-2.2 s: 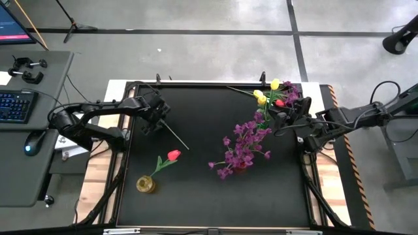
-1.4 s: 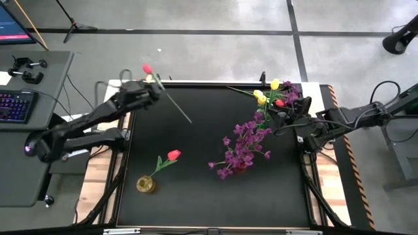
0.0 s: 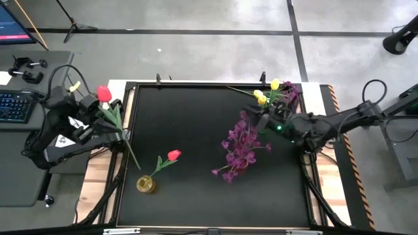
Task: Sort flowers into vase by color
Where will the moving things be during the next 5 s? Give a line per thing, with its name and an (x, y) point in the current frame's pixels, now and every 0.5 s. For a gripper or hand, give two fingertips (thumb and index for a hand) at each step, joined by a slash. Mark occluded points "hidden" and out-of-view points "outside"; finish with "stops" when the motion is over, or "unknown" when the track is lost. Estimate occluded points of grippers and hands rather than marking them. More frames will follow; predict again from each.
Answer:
red tulip: (118, 123) (118, 123) (119, 122) (120, 122) (126, 133) (132, 145) (138, 156) (132, 158) (137, 159) (134, 159) (138, 161)
red tulip: (163, 166) (163, 166) (163, 166) (163, 166) (163, 166) (163, 166) (163, 166) (163, 166) (163, 166) (164, 195) (163, 195)
left gripper: (120, 131)/(121, 129) (121, 132)/(123, 129) (123, 133)/(125, 130) (125, 133)/(127, 131) (129, 143)/(131, 141) (133, 154)/(136, 151) (138, 164)/(140, 161) (130, 163)/(133, 161) (137, 164)/(139, 161) (133, 163)/(136, 161) (136, 166)/(139, 163)
right gripper: (242, 108)/(248, 104) (250, 104)/(255, 100) (258, 99)/(262, 95) (265, 95)/(269, 90) (261, 100)/(265, 96) (256, 106)/(260, 101) (251, 111)/(256, 106) (245, 114)/(250, 111) stops

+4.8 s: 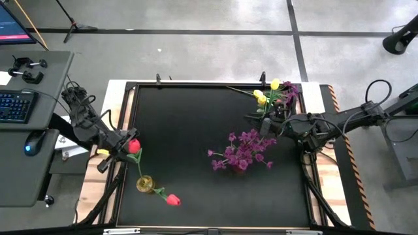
red tulip: (137, 160) (140, 163) (146, 169) (149, 173) stops
red tulip: (163, 195) (162, 194) (164, 189) (165, 185) (165, 185) (165, 185) (165, 185) (165, 185) (165, 185) (162, 184) (160, 182)
left gripper: (135, 164)/(138, 161) (137, 168)/(140, 165) (137, 172)/(141, 168) (134, 174)/(142, 167) (141, 165)/(148, 155) (153, 167)/(165, 162) (162, 175)/(181, 177) (160, 181)/(178, 188) (162, 181)/(178, 189) (156, 180)/(171, 188) (150, 180)/(165, 187)
right gripper: (243, 117)/(248, 114) (243, 117)/(248, 114) (243, 117)/(248, 114) (243, 117)/(248, 114) (244, 115)/(248, 110) (243, 117)/(248, 111) (241, 123)/(246, 117) (241, 127)/(246, 119) stops

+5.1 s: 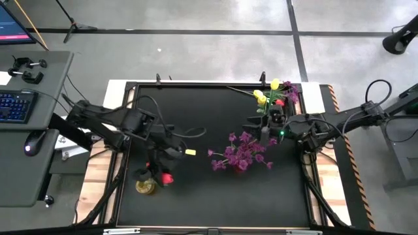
red tulip: (159, 182) (153, 181) (152, 182) (147, 182) (150, 184) stops
left gripper: (149, 180)/(163, 187) (139, 178)/(154, 185) (135, 181)/(152, 188) (129, 180)/(145, 187) (123, 184)/(137, 192) (133, 164)/(142, 159) (154, 138)/(157, 122) (202, 119)/(201, 106) (226, 95)/(223, 87) (224, 85)/(221, 76) (218, 85)/(215, 75)
right gripper: (242, 127)/(246, 118) (242, 126)/(246, 118) (242, 125)/(246, 118) (242, 123)/(247, 117) (242, 122)/(247, 116) (243, 116)/(248, 111) (247, 106)/(251, 100) (259, 80)/(258, 70) (272, 68)/(268, 59) (276, 68)/(275, 58) (274, 85)/(274, 77)

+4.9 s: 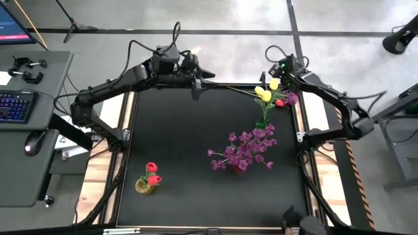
red tulip: (259, 97) (259, 97) (257, 99) (256, 100) (254, 102) (253, 102) (251, 102) (234, 103) stops
purple flower sprig: (277, 93) (277, 93) (274, 94) (268, 95) (263, 97) (261, 97) (259, 97) (240, 97) stops
left gripper: (218, 85)/(216, 75) (217, 86)/(215, 76) (217, 86)/(215, 77) (217, 86)/(215, 78) (217, 86)/(214, 78) (217, 86)/(214, 78) (217, 86)/(214, 78) (217, 86)/(214, 78) (217, 86)/(214, 77) (217, 91)/(219, 83) (219, 97)/(223, 89)
right gripper: (274, 83)/(275, 75) (271, 93)/(272, 86) (273, 100)/(274, 91) (272, 100)/(273, 91) (271, 100)/(272, 92) (270, 101)/(271, 94) (268, 102)/(269, 96) (252, 102)/(253, 96) (263, 92)/(264, 85) (269, 82)/(272, 73) (274, 78)/(276, 69)

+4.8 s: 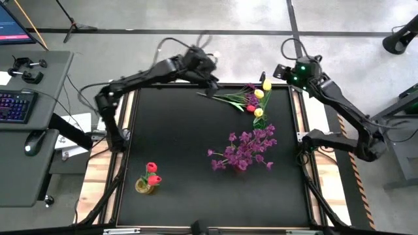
red tulip: (232, 103) (232, 103) (232, 103) (231, 103) (231, 103) (228, 98) (227, 85) (232, 66) (237, 39) (236, 63) (221, 81)
purple flower sprig: (237, 97) (237, 97) (237, 97) (237, 97) (237, 96) (235, 92) stops
left gripper: (217, 93)/(221, 87) (220, 102)/(225, 93) (212, 100)/(216, 92) (204, 97)/(207, 91) (199, 95)/(201, 91) (197, 91)/(198, 89) (194, 86)/(195, 84) (192, 82)/(193, 80) (196, 79)/(197, 76) (190, 102)/(190, 99) (173, 110)/(173, 107)
right gripper: (274, 76)/(278, 66) (274, 82)/(274, 73) (269, 85)/(269, 77) (265, 89)/(265, 81) (262, 91)/(263, 83) (262, 91)/(263, 83) (265, 90)/(264, 78) (275, 87)/(271, 67) (285, 89)/(278, 69) (247, 96)/(245, 86) (212, 93)/(214, 83)
hand on the left: outside (206, 228)/(203, 217) (194, 223)/(191, 211) (182, 217)/(178, 206) (174, 214)/(169, 203) (169, 218)/(163, 206) (162, 223)/(156, 211) outside outside outside outside

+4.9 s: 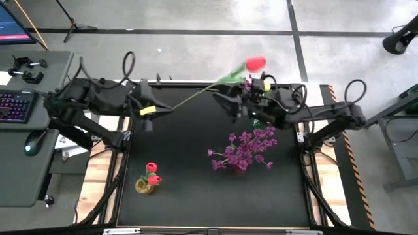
red tulip: (221, 82) (219, 79) (220, 77) (232, 80) (235, 91) (204, 136) (187, 155) (181, 168) (177, 182) (173, 196) (168, 196)
left gripper: (173, 111)/(173, 108) (172, 107)/(172, 104) (170, 103)/(169, 99) (164, 100)/(163, 93) (159, 100)/(159, 90) (158, 111)/(158, 102) (151, 121)/(152, 112) (149, 122)/(150, 113) (148, 121)/(149, 112) (147, 120)/(148, 111) (143, 128)/(145, 119)
right gripper: (212, 94)/(214, 85) (210, 87)/(213, 77) (211, 82)/(214, 72) (222, 82)/(224, 76) (226, 92)/(227, 88) (203, 139)/(204, 136) (186, 158)/(186, 154) (178, 172)/(178, 169) (172, 187)/(172, 183) (166, 201)/(166, 198) (161, 202)/(161, 198)

